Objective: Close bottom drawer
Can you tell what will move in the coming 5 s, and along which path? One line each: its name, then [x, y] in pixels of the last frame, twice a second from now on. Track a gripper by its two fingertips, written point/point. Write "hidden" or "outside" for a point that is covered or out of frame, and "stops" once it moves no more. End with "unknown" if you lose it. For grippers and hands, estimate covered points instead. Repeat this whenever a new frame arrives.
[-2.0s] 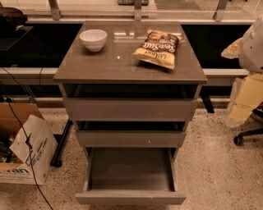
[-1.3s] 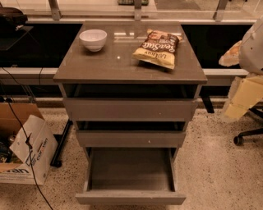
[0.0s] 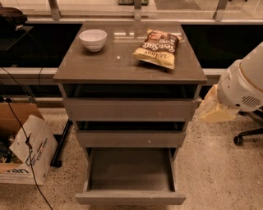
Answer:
robot gripper with yellow fingers: [197, 112]/[199, 117] [197, 118]/[199, 122] [190, 130]/[191, 135] [184, 140]/[186, 145] [181, 144]/[183, 148] [176, 150]/[178, 154] [171, 156]/[173, 160] [167, 161]/[168, 165] [163, 169]/[165, 173] [161, 175]/[163, 179] [157, 180]/[159, 184]

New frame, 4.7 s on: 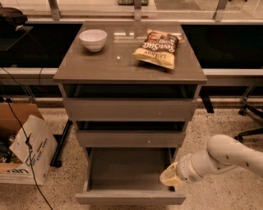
robot gripper with yellow fingers: [160, 178]/[162, 181] [156, 182]/[158, 185] [153, 185]/[155, 188] [151, 187]/[152, 190] [148, 189]/[150, 192] [147, 189]/[149, 193] [145, 189]/[147, 193] [145, 191]/[147, 195] [147, 194]/[148, 198] stops

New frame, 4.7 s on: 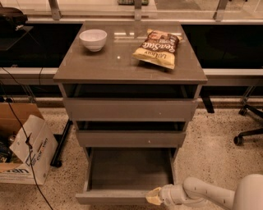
grey wooden drawer: [131, 175] [131, 175] [131, 175] [131, 173] [131, 169] [131, 164] [131, 161] [131, 161] [131, 161] [131, 159] [131, 156]
robot gripper with yellow fingers: [146, 196]/[148, 199] [146, 196]/[148, 199] [146, 196]/[148, 199] [148, 194]/[148, 201] [152, 190]/[148, 204] [156, 186]/[148, 208] [153, 187]/[145, 207] [146, 188]/[145, 196] [142, 183]/[144, 186] [142, 179]/[143, 182] [142, 176]/[143, 179]

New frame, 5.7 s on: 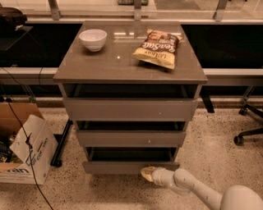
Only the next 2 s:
grey wooden drawer: [131, 151] [131, 149] [131, 145] stops
robot gripper with yellow fingers: [141, 171]/[142, 174] [139, 164]/[140, 167] [138, 159]/[138, 162] [138, 159]/[137, 163] [138, 158]/[133, 167]

